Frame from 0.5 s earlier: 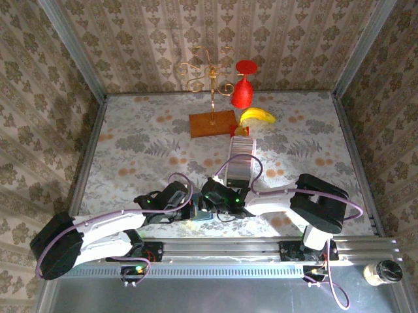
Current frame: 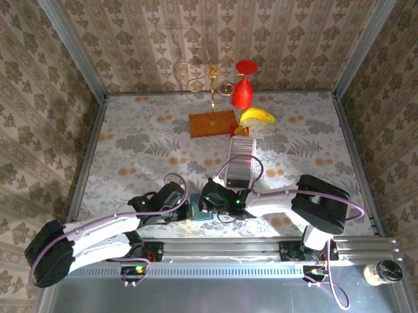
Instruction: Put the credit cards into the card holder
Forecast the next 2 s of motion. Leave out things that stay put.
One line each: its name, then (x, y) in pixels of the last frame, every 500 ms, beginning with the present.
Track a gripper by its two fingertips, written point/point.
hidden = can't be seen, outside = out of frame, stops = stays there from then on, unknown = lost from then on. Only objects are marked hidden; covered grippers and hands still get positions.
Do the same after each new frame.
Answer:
robot's left gripper: (189, 211)/(191, 211) (159, 183)/(181, 179) (115, 160)/(138, 149) (113, 165)/(136, 159) (125, 154)/(147, 153)
robot's right gripper: (202, 203)/(202, 203) (198, 180)/(207, 181) (260, 145)/(282, 144) (278, 157)/(301, 156) (278, 149)/(300, 148)

